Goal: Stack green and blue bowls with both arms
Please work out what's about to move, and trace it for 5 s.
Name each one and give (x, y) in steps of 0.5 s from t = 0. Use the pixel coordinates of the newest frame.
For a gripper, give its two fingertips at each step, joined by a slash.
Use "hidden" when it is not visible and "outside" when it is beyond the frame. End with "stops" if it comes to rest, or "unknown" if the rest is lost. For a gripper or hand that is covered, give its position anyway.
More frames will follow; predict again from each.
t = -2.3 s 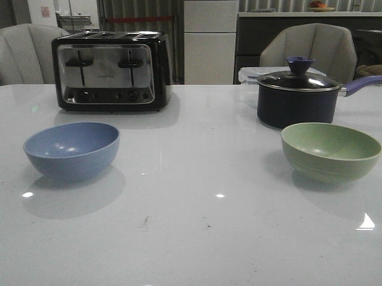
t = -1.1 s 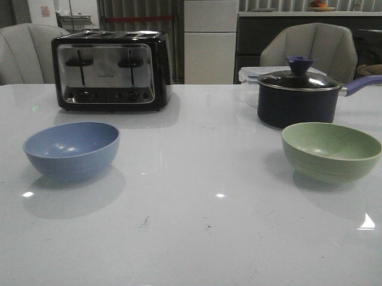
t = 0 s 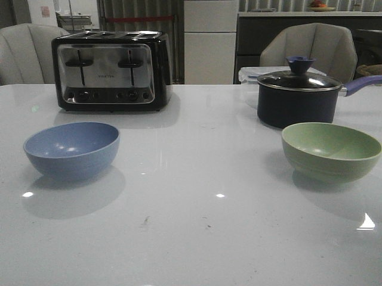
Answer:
green bowl: (331, 153) (331, 153) (331, 153) (330, 153) (321, 143) (212, 162) (203, 172) (194, 183) stops
robot's right gripper: outside outside outside (354, 158)/(381, 161) (351, 145)/(363, 146) (243, 156)/(254, 155) (219, 179)/(238, 177) (216, 102)/(239, 97) (327, 67)/(350, 61) outside outside

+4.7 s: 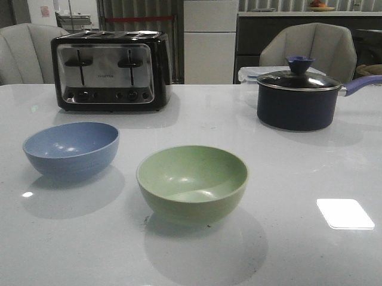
blue bowl: (72, 151) (72, 151) (72, 151) (71, 149) (70, 133) (125, 106) (194, 136) (193, 146) (192, 155) (190, 165) (190, 165)
robot's left gripper: outside outside/(17, 113) (21, 144)/(60, 150) (35, 155)/(55, 157) (40, 135)/(48, 135) (96, 101)/(104, 102) (159, 129)/(167, 130) (161, 147)/(169, 148) (156, 147)/(172, 150) (143, 116)/(174, 122) (36, 22)/(71, 25)

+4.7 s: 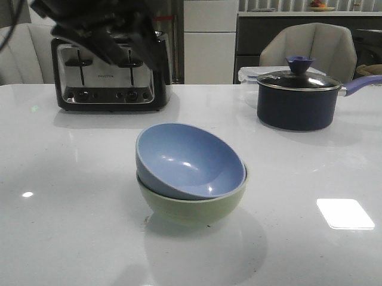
robot's left gripper: (127, 67)/(159, 71) outside outside outside outside outside outside outside stops

